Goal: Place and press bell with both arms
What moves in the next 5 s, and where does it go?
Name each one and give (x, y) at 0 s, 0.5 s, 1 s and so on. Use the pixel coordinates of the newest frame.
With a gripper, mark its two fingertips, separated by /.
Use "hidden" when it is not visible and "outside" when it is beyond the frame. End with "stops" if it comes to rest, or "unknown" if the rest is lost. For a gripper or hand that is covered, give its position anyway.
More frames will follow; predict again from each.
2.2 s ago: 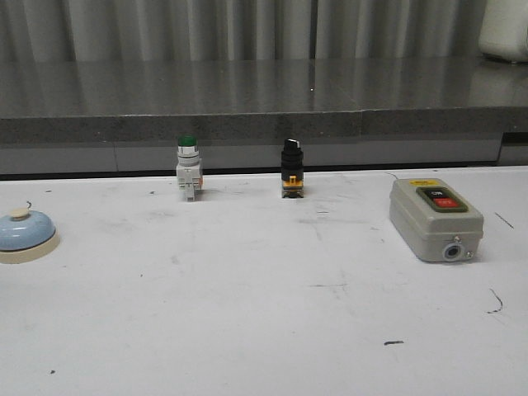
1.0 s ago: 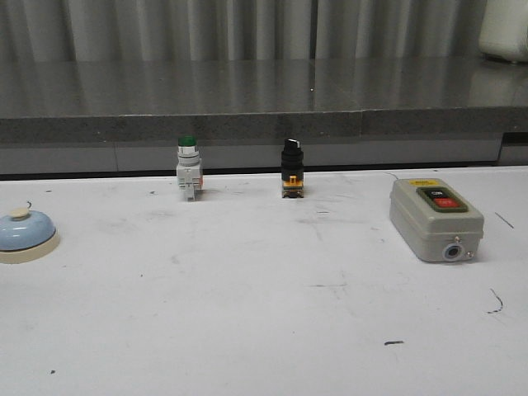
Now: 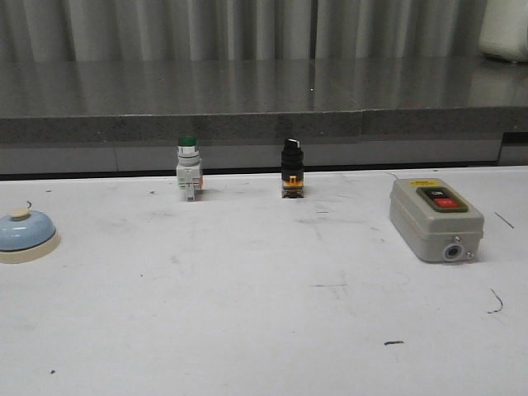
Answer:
blue bell with cream base: (24, 236) (24, 236) (24, 236) (24, 236) (24, 236) (24, 236) (24, 236) (24, 236) (25, 236) (31, 231) (79, 215)
robot's left gripper: outside outside outside outside outside outside outside outside/(8, 193) (6, 242)/(63, 240) (17, 251)/(61, 251) (60, 216)/(103, 219)

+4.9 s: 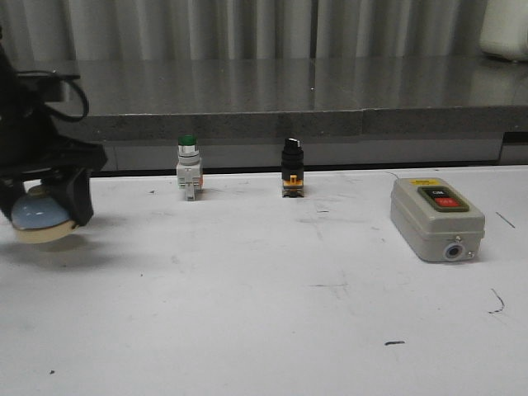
blue bell with cream base: (43, 215) (200, 213) (238, 232) (238, 248) (237, 256) stops
robot's left gripper: (34, 229)/(77, 230) (202, 214)/(242, 225) (238, 235)/(277, 249) (227, 257)/(270, 276) (221, 217)/(268, 234) (103, 114)/(158, 120) outside outside stops
robot's right gripper: outside outside outside outside outside outside outside outside outside outside (367, 55)/(367, 55)

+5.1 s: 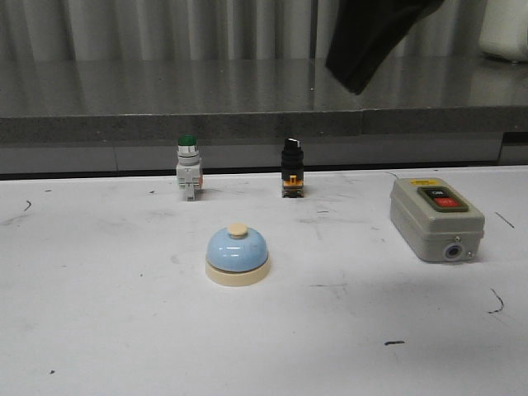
robot's right gripper: (336, 75)/(336, 75) (274, 138)/(274, 138) (242, 172)/(242, 172) (237, 221)/(237, 221) (262, 111)/(262, 111) (421, 41)/(421, 41) outside stops

